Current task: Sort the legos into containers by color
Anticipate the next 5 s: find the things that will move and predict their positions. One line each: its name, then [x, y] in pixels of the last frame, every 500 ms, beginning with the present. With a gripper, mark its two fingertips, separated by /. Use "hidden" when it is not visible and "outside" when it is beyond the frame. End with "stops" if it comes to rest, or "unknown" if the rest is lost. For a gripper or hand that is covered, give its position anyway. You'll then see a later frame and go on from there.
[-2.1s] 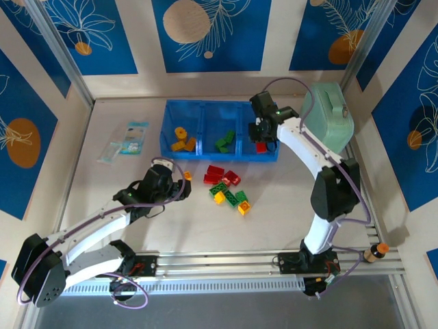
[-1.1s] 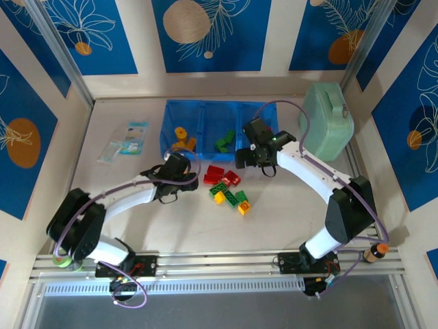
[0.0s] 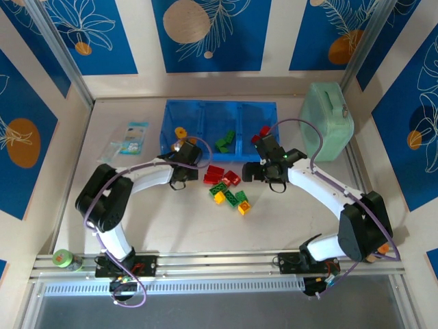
small yellow brick: hidden hidden [188, 179] hidden hidden hidden hidden [181, 138] stops
robot's left gripper: [183, 172]/[192, 172] [174, 156]/[187, 154] [181, 174]/[195, 173] [183, 174]/[190, 174] [178, 134]/[186, 134] [173, 132]/[191, 132] [168, 153]/[186, 153] [161, 167]/[180, 166] [154, 177]/[172, 175] [155, 187]/[172, 185] [159, 189]/[177, 189]
robot's right gripper: [249, 176]/[272, 176] [252, 181]/[275, 182] [252, 182]/[274, 184] [254, 184]/[276, 186] [253, 186]/[275, 187] [247, 194]/[269, 193] [243, 214]/[263, 211] [241, 209]/[247, 207] [216, 178]/[223, 175] [188, 139]/[195, 136] [186, 134]/[205, 129]

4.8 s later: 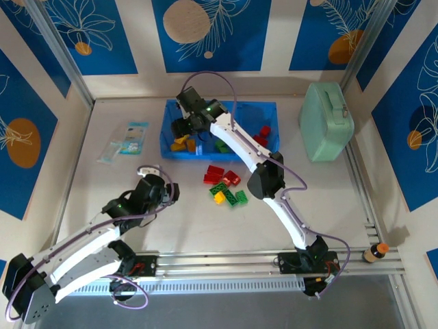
small yellow brick: [220, 197] hidden hidden hidden hidden hidden hidden hidden [201, 210] hidden hidden
robot's left gripper: [156, 188]/[174, 187] [173, 192]/[190, 194] [209, 195]/[221, 199] [215, 194]/[227, 197] [214, 192]/[224, 194] [198, 196]/[209, 197] [193, 196]/[209, 198] [197, 199]/[212, 200] [198, 201]/[210, 202] [198, 205]/[207, 206] [194, 199]/[200, 200]
robot's right gripper: [179, 132]/[194, 127] [198, 131]/[219, 126] [235, 151]/[256, 152] [242, 154]/[261, 156] [244, 155]/[263, 157] [244, 157]/[263, 159] [242, 159]/[261, 161] [242, 159]/[261, 161] [244, 161]/[262, 164] stops

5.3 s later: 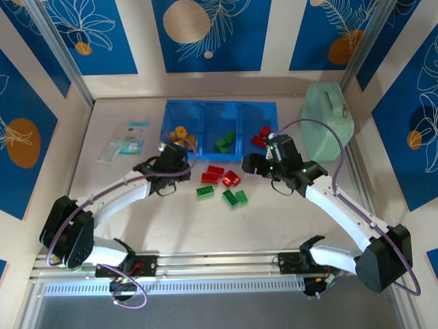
robot's left gripper: [179, 171]/[185, 170] [172, 133]/[184, 130] [178, 136]/[196, 134] [177, 162]/[195, 162] [174, 183]/[191, 183] [170, 190]/[187, 189] [168, 190]/[185, 189] [168, 190]/[184, 189] [167, 191]/[184, 189] [168, 191]/[184, 190] [173, 193]/[190, 194]
robot's right gripper: [247, 162]/[265, 165] [251, 170]/[269, 173] [248, 178]/[267, 180] [237, 191]/[254, 189] [215, 186]/[232, 182] [203, 182]/[221, 179] [204, 183]/[223, 182] [202, 181]/[221, 181] [206, 181]/[220, 181] [208, 180]/[223, 179] [242, 149]/[257, 150]

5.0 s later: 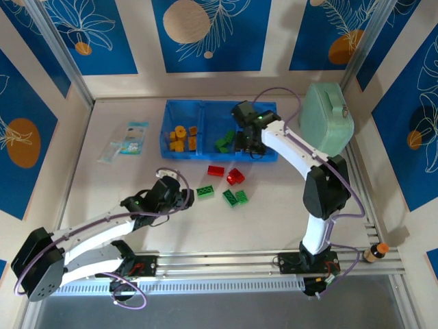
long red brick: hidden [259, 142] [253, 148] stops
robot's left gripper: [173, 193]/[190, 194] [182, 190]/[198, 191] [187, 184]/[205, 186] [203, 171]/[221, 173] [207, 168]/[224, 170] [210, 168]/[225, 170] [209, 168]/[225, 172] [210, 168]/[223, 172] [226, 138]/[240, 142] [248, 124]/[263, 130] [234, 133]/[254, 142]
robot's right gripper: [241, 149]/[256, 150] [253, 143]/[268, 145] [250, 142]/[269, 144] [258, 153]/[278, 156] [261, 158]/[281, 162] [263, 158]/[283, 163] [263, 159]/[282, 164] [265, 158]/[284, 163] [273, 171]/[292, 177] [280, 168]/[299, 176] [269, 175]/[288, 180]

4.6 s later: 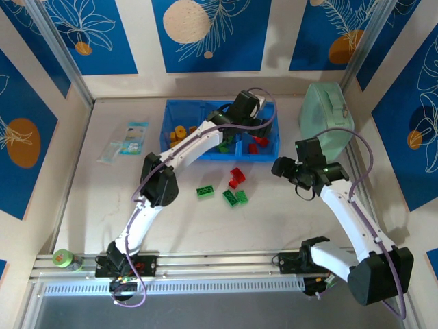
long red brick: [237, 175] [237, 175] [237, 175] [237, 175] hidden hidden hidden [249, 142] stops
robot's left gripper: [248, 120]/[267, 128] [228, 135]/[248, 144] [198, 169]/[216, 174] [185, 182]/[203, 186] [183, 183]/[201, 187] [183, 184]/[201, 187] [182, 189]/[200, 192] [183, 191]/[201, 194] [191, 189]/[210, 194] [195, 188]/[210, 193] [201, 189]/[207, 191]
robot's right gripper: [278, 169]/[297, 177] [264, 178]/[283, 182] [243, 175]/[259, 176] [232, 172]/[249, 172] [234, 178]/[245, 178] [243, 170]/[250, 170] [264, 134]/[271, 135] [252, 139]/[270, 140] [256, 155]/[275, 156] [258, 156]/[277, 159] [259, 160]/[277, 163]

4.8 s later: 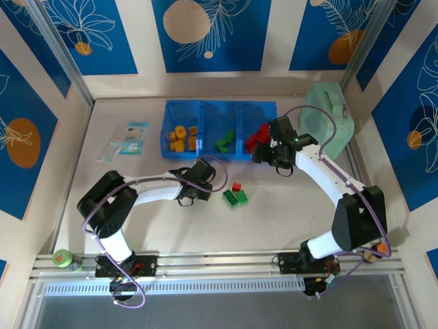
robot's left gripper: [199, 189]/[207, 192] [207, 169]/[214, 171] [207, 128]/[224, 130] [193, 149]/[210, 152] [178, 175]/[195, 176] [173, 187]/[190, 187] [177, 188]/[193, 190] [189, 195]/[205, 198] [207, 201]/[223, 207] [224, 195]/[237, 199] [217, 193]/[230, 196]
robot's right gripper: [258, 158]/[277, 161] [259, 166]/[277, 170] [253, 171]/[271, 174] [240, 183]/[258, 183] [228, 186]/[245, 185] [234, 189]/[242, 188] [240, 174]/[247, 174] [258, 132]/[268, 134] [252, 141]/[272, 143] [257, 155]/[277, 158] [260, 155]/[279, 158]

